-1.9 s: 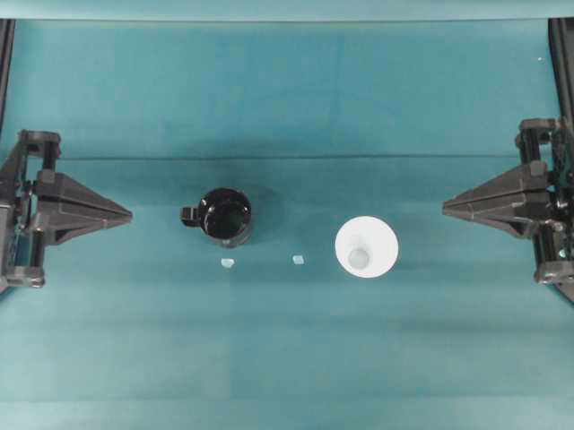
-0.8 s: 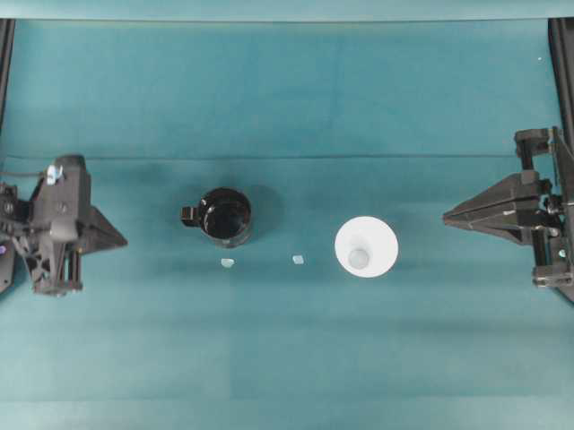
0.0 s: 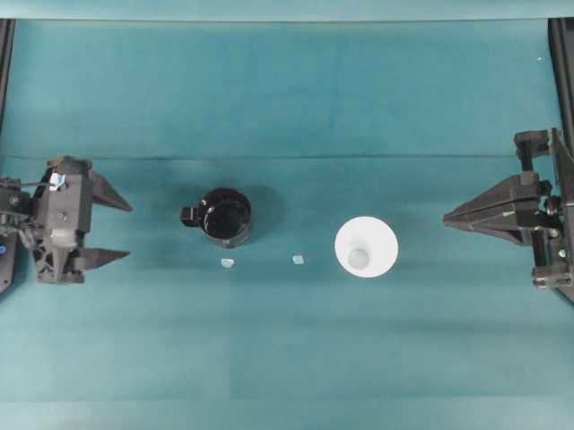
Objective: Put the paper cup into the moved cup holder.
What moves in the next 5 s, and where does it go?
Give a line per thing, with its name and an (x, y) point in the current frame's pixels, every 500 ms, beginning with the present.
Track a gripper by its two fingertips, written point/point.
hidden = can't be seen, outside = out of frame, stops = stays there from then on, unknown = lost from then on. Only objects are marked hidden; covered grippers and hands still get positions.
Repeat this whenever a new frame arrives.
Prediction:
black cup holder with handle: (223, 218) (223, 218) (223, 218) (224, 217) (225, 214) (229, 209) (262, 208) (296, 236) (291, 244) stops
robot's left gripper: (132, 204)/(128, 257) (168, 191)/(167, 243) (194, 181)/(195, 233) (195, 183)/(196, 233) (195, 195)/(196, 221) (199, 200)/(200, 214) (231, 197)/(232, 212) (269, 225)/(269, 240) (263, 235)/(263, 249) stops

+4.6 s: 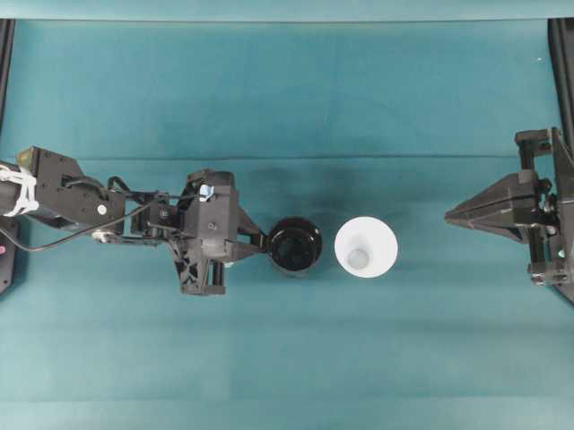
white paper cup: (366, 246) (366, 246) (366, 246) (366, 246) (366, 246) (366, 246) (366, 246) (366, 246) (369, 247) (373, 247) (379, 235)
robot's left gripper: (266, 237)/(265, 251) (267, 237)/(266, 251) (267, 219)/(265, 270) (247, 218)/(244, 268) (207, 206)/(205, 260) (197, 206)/(195, 259) stops
robot's right gripper: (453, 216)/(453, 214) (453, 215)/(453, 214) (453, 215)/(453, 214) (454, 216)/(454, 215) (432, 222)/(433, 220) (399, 248)/(415, 198) (374, 241)/(394, 194) (367, 244)/(388, 200) (367, 236)/(384, 202) (371, 225)/(371, 224) (386, 212)/(387, 211)

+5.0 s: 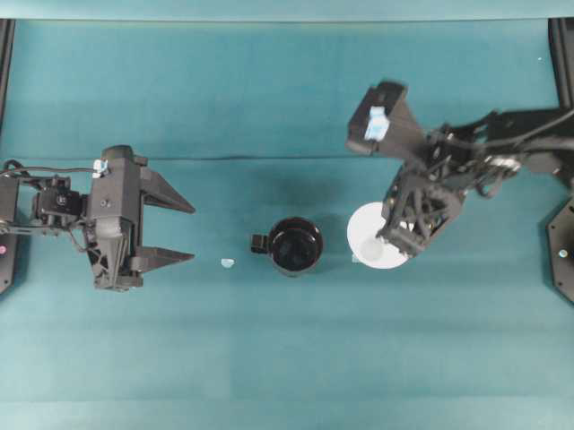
white paper cup: (379, 236) (339, 214) (311, 216) (299, 227) (295, 237) (295, 241) stops
robot's right gripper: (387, 212)/(387, 211) (352, 191)/(353, 190) (319, 190)/(320, 190) (302, 203)/(303, 202) (303, 216)/(304, 215) (306, 217)/(306, 217) (305, 216)/(306, 215) (292, 238)/(317, 194) (292, 237)/(317, 194) (297, 239)/(321, 195) (309, 248)/(327, 200)

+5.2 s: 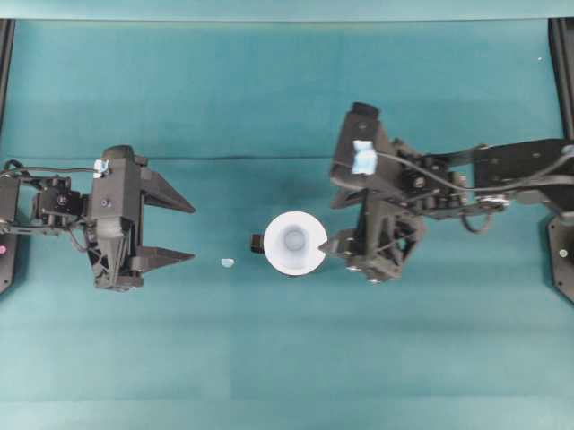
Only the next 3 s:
robot's right gripper: (320, 250)/(335, 199) (351, 249)/(363, 197) (366, 249)/(378, 197) stops

